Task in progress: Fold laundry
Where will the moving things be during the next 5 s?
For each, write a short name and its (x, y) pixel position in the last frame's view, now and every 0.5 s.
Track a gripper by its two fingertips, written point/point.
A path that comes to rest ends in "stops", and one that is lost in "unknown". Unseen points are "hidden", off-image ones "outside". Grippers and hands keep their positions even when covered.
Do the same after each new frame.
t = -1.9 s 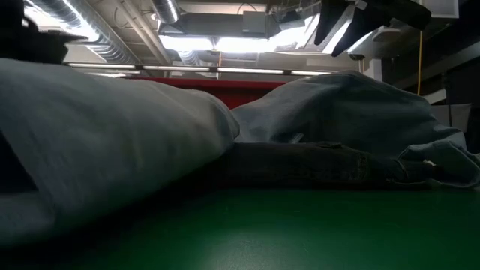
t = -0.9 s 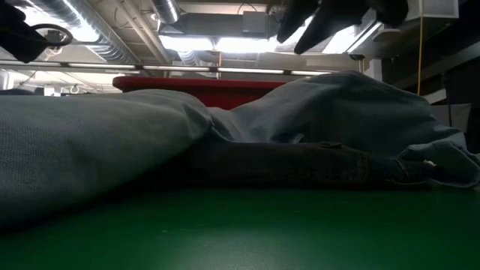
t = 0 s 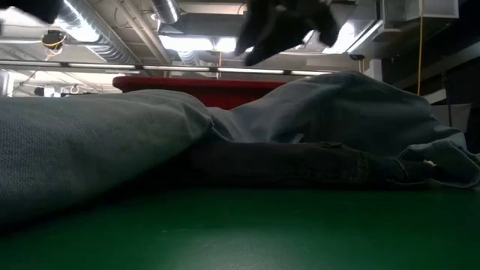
right gripper: (237, 54)/(247, 65) (196, 86)/(208, 95) (176, 116)/(190, 123) (199, 108)/(212, 119) (223, 71)/(234, 89) outside outside outside outside outside outside

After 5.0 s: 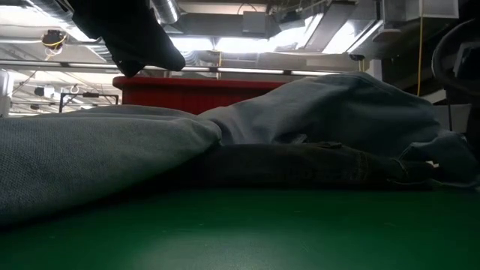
light blue jeans: (222, 147) (222, 147) (222, 147) (228, 141) (235, 136) (239, 132) (235, 138) (233, 139) stops
dark folded jeans: (289, 166) (289, 166) (289, 166) (289, 166) (289, 166) (289, 166) (291, 166) (312, 169) stops
left gripper: (178, 70)/(185, 62) (178, 70)/(185, 62) (178, 70)/(185, 62) (184, 68)/(191, 59) (191, 65)/(198, 56) (234, 17)/(239, 8) (251, 40)/(257, 28) (249, 59)/(254, 49) (262, 74)/(267, 63) (295, 79)/(304, 66) (316, 125)/(312, 114)

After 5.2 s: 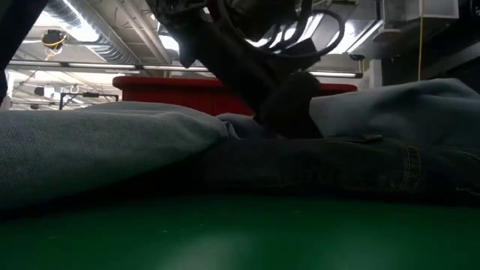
light blue jeans: (233, 143) (233, 143) (229, 140) (234, 137) (237, 133) (234, 139) (231, 143) stops
left gripper: (324, 144)/(315, 133) (312, 143)/(309, 135) (331, 90)/(335, 83) (337, 80)/(341, 73) (333, 77)/(337, 70) (345, 66)/(357, 58) (355, 64)/(364, 57) (347, 76)/(357, 64) (353, 66)/(360, 54) (380, 23)/(386, 11) (403, 2)/(400, 0)

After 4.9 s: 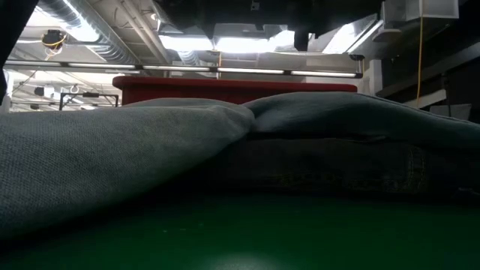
light blue jeans: (231, 145) (239, 137) (243, 133) stops
left gripper: (401, 2)/(397, 0) (411, 5)/(409, 0) (396, 6)/(394, 0) (389, 6)/(387, 0) (387, 5)/(385, 0) (385, 5)/(383, 0) stops

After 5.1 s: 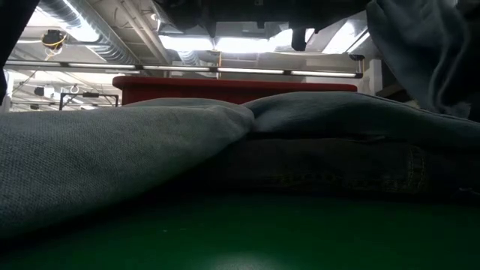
light blue jeans: (245, 131) (240, 133) (243, 131) (244, 131) (243, 132) (240, 134) (235, 135) (233, 140) stops
left gripper: (383, 5)/(381, 0) (381, 5)/(379, 0) outside outside outside (353, 35)/(356, 25) (325, 25)/(330, 16) (291, 83)/(297, 76) (291, 85)/(300, 79) stops
right gripper: outside (439, 113)/(450, 120) (444, 82)/(454, 90) (447, 64)/(456, 71) outside outside (390, 8)/(399, 12) (346, 60)/(354, 57) (379, 51)/(387, 48) outside (427, 86)/(438, 90)

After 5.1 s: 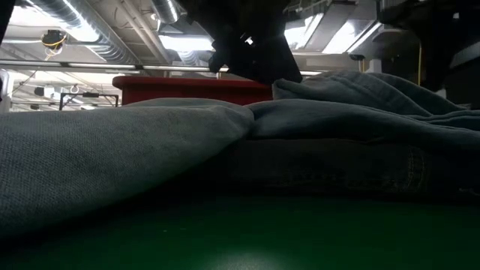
left gripper: (293, 87)/(301, 80) (293, 87)/(301, 80) (285, 87)/(299, 83) (283, 80)/(299, 74) (274, 76)/(290, 67) (256, 74)/(270, 65) (238, 72)/(250, 62) (234, 85)/(245, 76) (240, 108)/(251, 101) (248, 111)/(257, 104) (253, 109)/(263, 100)
right gripper: (427, 86)/(438, 90) (418, 90)/(431, 94) (413, 103)/(431, 113) (403, 99)/(418, 106) (384, 96)/(397, 102) (349, 96)/(363, 102) (314, 96)/(329, 102) (301, 82)/(315, 89) (303, 59)/(316, 67) (317, 41)/(334, 50) (324, 36)/(344, 44)

